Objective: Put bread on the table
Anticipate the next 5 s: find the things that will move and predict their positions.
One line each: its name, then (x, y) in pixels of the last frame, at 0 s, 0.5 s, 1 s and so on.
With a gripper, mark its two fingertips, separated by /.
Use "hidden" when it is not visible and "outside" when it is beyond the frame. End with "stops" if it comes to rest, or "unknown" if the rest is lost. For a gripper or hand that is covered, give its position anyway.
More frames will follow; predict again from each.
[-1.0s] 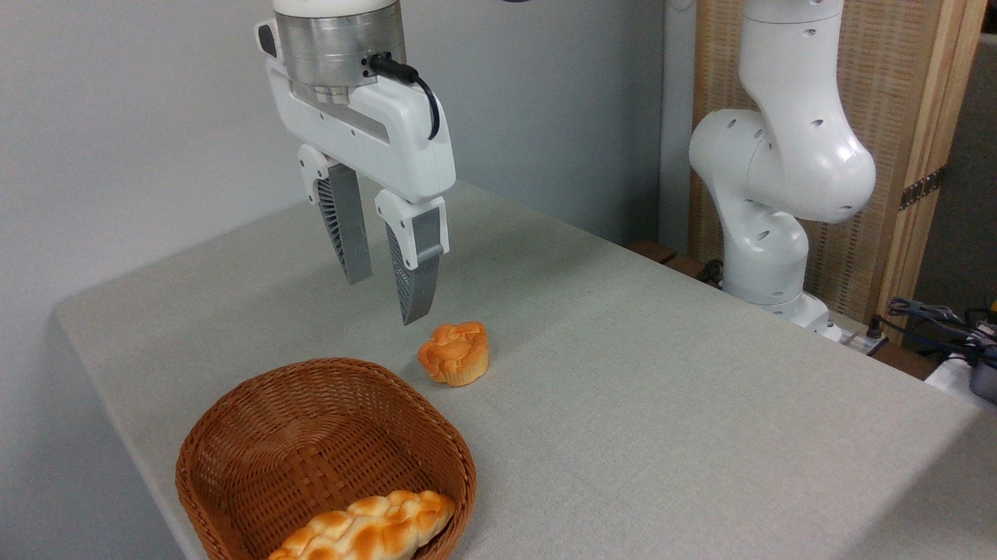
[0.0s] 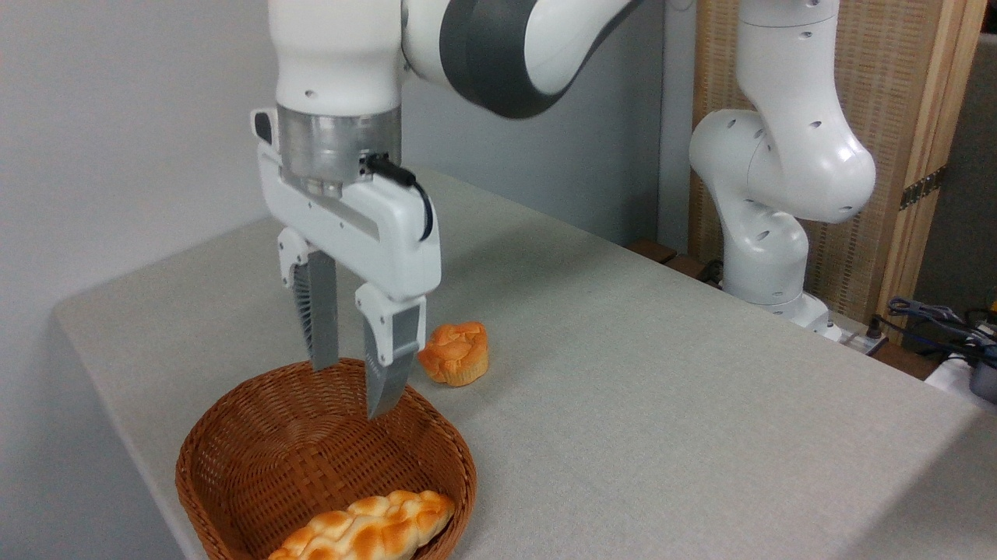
braided bread loaf: (361, 534) (361, 534) (361, 534) (361, 535) (360, 534) (327, 509) (403, 350) (544, 383) (553, 403) (556, 411) (556, 411)
robot gripper: (326, 367)/(380, 415) (329, 462)/(379, 513) (357, 501)/(400, 549) (360, 521)/(394, 557) (364, 524)/(386, 547) (335, 479)/(357, 501) (418, 325)/(441, 342) (547, 361)/(572, 378) (526, 351)/(566, 387) (471, 315)/(523, 358) (404, 279)/(459, 320)

